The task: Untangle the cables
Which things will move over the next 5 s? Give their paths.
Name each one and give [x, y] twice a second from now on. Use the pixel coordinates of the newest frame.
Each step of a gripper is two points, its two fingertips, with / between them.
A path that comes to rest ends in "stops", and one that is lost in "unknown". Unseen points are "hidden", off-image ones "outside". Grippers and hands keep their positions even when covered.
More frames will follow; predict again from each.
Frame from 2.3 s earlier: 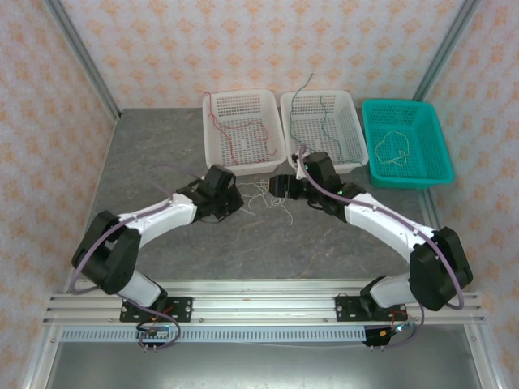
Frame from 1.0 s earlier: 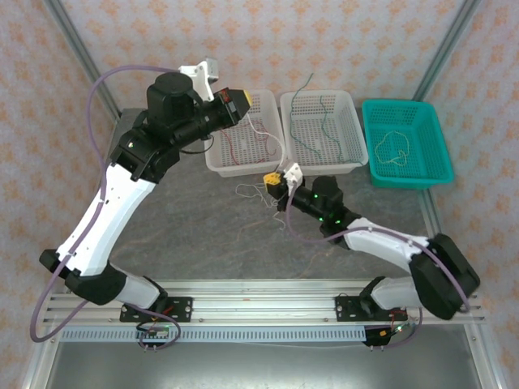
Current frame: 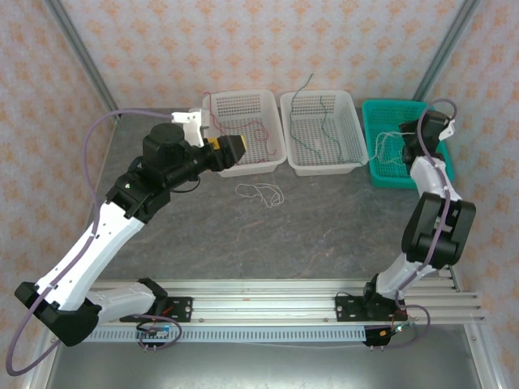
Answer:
white cable: [380, 148] [382, 147] [384, 147] [389, 153] [394, 155] [396, 155] stops
robot's left gripper: [224, 140]/[243, 139] [227, 154]/[246, 154] [228, 154]/[247, 155] [228, 154]/[247, 155] [228, 154]/[247, 154] [229, 168]/[247, 165] [224, 188]/[242, 184] [221, 185]/[238, 180] [221, 185]/[238, 180] [224, 188]/[241, 184] [238, 182]/[257, 186]
robot's right gripper: [413, 127]/[413, 127] [426, 142]/[426, 142] [436, 147]/[437, 148] [441, 145]/[441, 145] [403, 135]/[425, 144] [348, 130]/[371, 140] [270, 185]/[285, 184] [264, 185]/[279, 179] [266, 186]/[266, 186] [270, 186]/[270, 186] [263, 166]/[263, 166]

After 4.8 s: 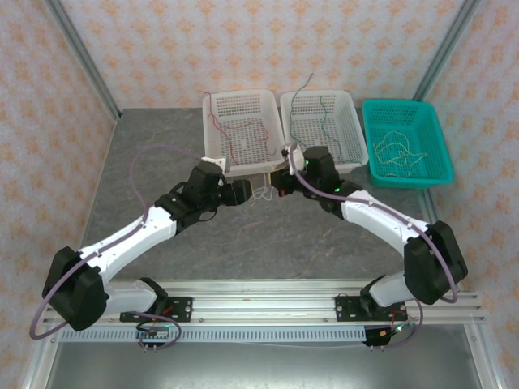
white cable: [261, 190] [261, 191] [261, 173] [311, 136] hidden hidden hidden hidden [393, 146] stops
robot's left gripper: [230, 187]/[248, 186] [255, 163]/[274, 169] [262, 172]/[263, 172] [258, 173]/[275, 177] [245, 143]/[266, 157] [236, 149]/[259, 161] [234, 152]/[258, 163] [229, 155]/[254, 165] [199, 159]/[228, 161] [149, 191]/[180, 181] [141, 189]/[171, 180]
robot's right gripper: [269, 175]/[269, 175] [262, 165]/[262, 165] [297, 135]/[298, 135] [347, 89]/[347, 89] [388, 60]/[388, 61] [452, 20]/[452, 20] [411, 80]/[411, 80] [409, 113]/[409, 114] [379, 110]/[398, 120] [369, 152]/[392, 162] [360, 187]/[384, 196]

